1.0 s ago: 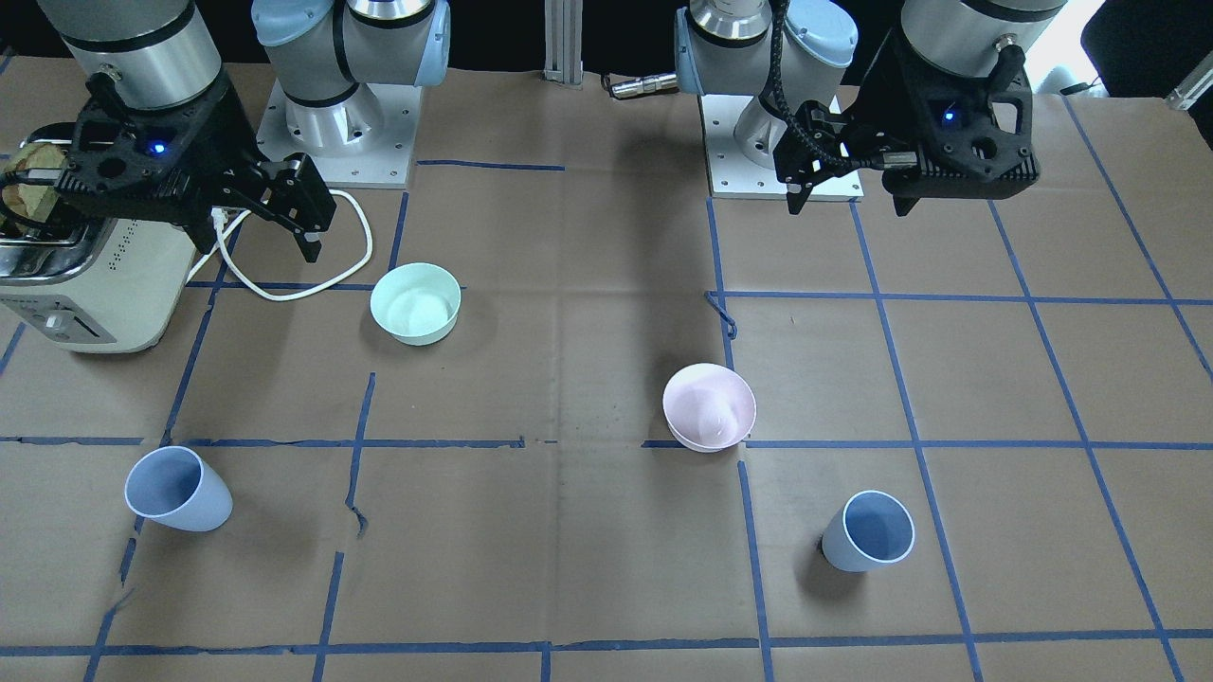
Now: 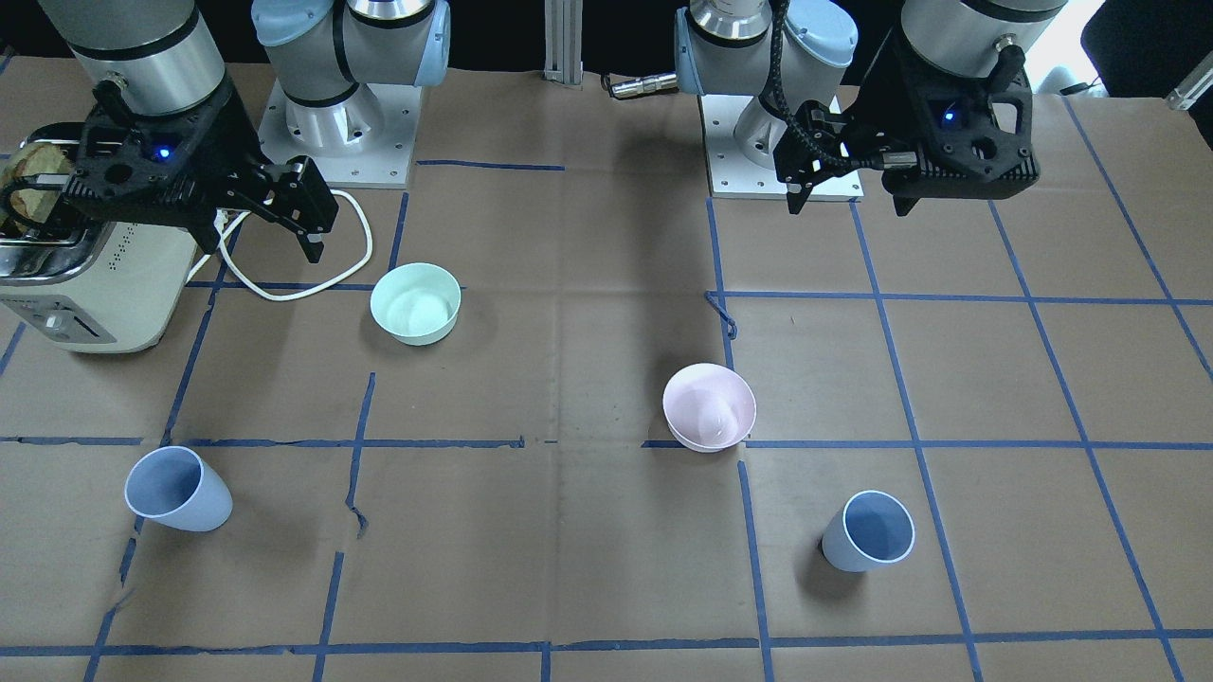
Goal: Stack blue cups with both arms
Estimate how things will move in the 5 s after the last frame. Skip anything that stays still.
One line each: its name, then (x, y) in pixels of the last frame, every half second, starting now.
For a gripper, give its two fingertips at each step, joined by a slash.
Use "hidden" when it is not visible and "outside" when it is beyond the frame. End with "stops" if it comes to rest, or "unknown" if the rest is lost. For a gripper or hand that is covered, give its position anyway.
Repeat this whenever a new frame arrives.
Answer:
blue cup: (178, 489) (178, 489) (178, 489) (178, 489) (178, 489) (178, 489) (178, 489) (177, 496) (149, 455) (112, 397) (76, 339)
blue cup: (868, 530) (868, 530) (868, 530) (868, 530) (867, 531) (860, 531) (853, 532) (761, 537) (684, 531) (619, 522) (553, 513)
robot's left gripper: (892, 211)/(795, 209) (891, 255)/(794, 252) (901, 402)/(809, 399) (895, 489)/(814, 489) (875, 520)/(803, 520) (847, 524)/(812, 524) (829, 524)/(826, 524) (744, 527)/(740, 527) (589, 508)/(586, 508) (533, 494)/(529, 494) (553, 491)/(503, 488)
robot's right gripper: (316, 258)/(221, 250) (302, 261)/(207, 253) (115, 336)/(8, 339) (52, 431)/outside (122, 496)/(31, 502) (176, 496)/(93, 502) (180, 499)/(101, 505) (153, 504)/(132, 505) (99, 488)/(94, 488) (24, 380)/(19, 380) (25, 343)/(19, 343)

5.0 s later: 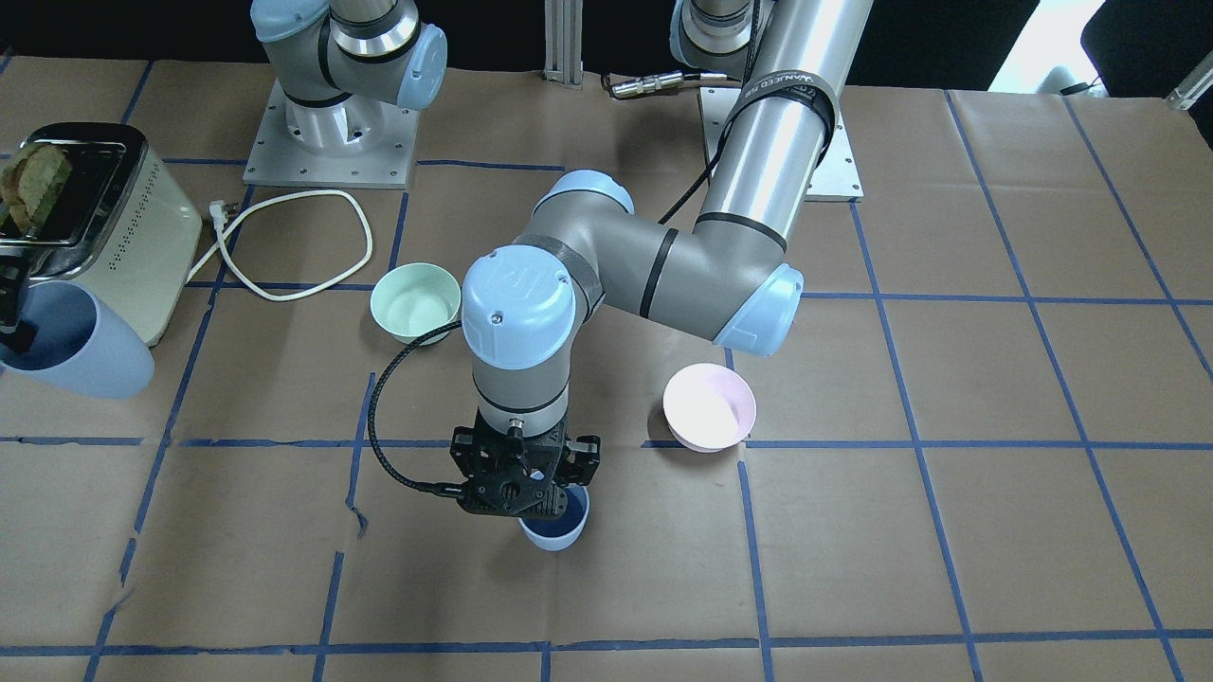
blue cup: (76, 339) (176, 374) (329, 427) (482, 479) (520, 490) (540, 494) stops
robot's left gripper: (553, 491)/(503, 488) (631, 415)/(541, 406) (795, 274)/(703, 269) (841, 223)/(751, 223) stops
robot's right gripper: (25, 343)/(19, 343) (46, 368)/(41, 368) (217, 451)/(211, 451) (442, 477)/(437, 476) (506, 481)/(501, 480) (506, 484)/(502, 483) (510, 488)/(505, 487) (526, 499)/(486, 490) (488, 468)/(398, 448) (309, 307)/(209, 297) (286, 246)/(189, 234)

